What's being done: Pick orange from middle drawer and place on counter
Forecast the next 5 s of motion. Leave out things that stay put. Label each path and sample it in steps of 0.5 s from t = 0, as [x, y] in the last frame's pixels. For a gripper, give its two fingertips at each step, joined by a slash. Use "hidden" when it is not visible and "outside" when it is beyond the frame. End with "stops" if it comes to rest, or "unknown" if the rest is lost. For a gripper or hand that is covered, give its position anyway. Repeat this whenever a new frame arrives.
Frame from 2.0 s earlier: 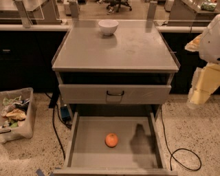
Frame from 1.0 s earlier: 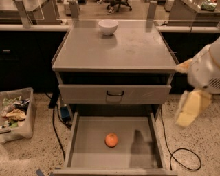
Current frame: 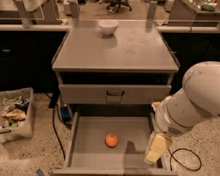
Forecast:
robot gripper: [148, 162]/[152, 105] [140, 161]/[144, 107] [123, 156]/[128, 109] [119, 159]/[125, 114] [119, 159]/[125, 115] [119, 155]/[127, 114] [117, 148]/[129, 112] [114, 150]/[126, 116] [111, 153]/[123, 120] [108, 155]/[119, 123] [104, 158]/[114, 125]

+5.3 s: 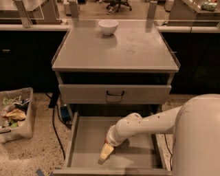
orange: [111, 140] [111, 140] [111, 140] [111, 140] [111, 142] [110, 143] [110, 143] [108, 142] [106, 136] [105, 131] [105, 130]
robot gripper: [101, 159]/[111, 127] [101, 158]/[112, 128] [102, 157]/[113, 129] [101, 157]/[113, 130] [102, 154]/[111, 134] [104, 150]/[109, 138] [104, 150]/[109, 138] [103, 148]/[107, 136] [99, 143]/[105, 129] [99, 138]/[104, 124] [99, 137]/[103, 122]

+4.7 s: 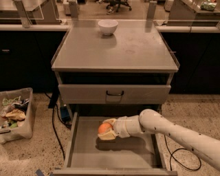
orange: [105, 130] [104, 128] [102, 116] [100, 105] [98, 101] [96, 86] [95, 76] [95, 67] [97, 52] [102, 41] [107, 35]
robot gripper: [99, 137]/[103, 122] [98, 134]/[102, 120] [95, 122]/[99, 108] [92, 111]/[97, 96] [90, 107]/[95, 92] [87, 92]/[92, 77] [87, 82]/[92, 66] [86, 73]/[91, 58] [88, 58]/[94, 43] [93, 46]/[100, 32] [98, 40]/[105, 27]

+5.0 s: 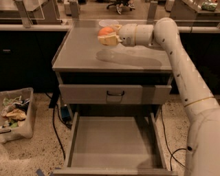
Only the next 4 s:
orange: [107, 35] [109, 38] [111, 40] [110, 43] [110, 45] [110, 47] [110, 49] stops
robot gripper: [98, 40]/[105, 27] [101, 40]/[107, 30] [102, 43]/[109, 33] [102, 45]/[108, 36] [102, 48]/[108, 38] [102, 50]/[108, 40] [102, 52]/[108, 42] [102, 53]/[108, 42] [101, 54]/[108, 42]

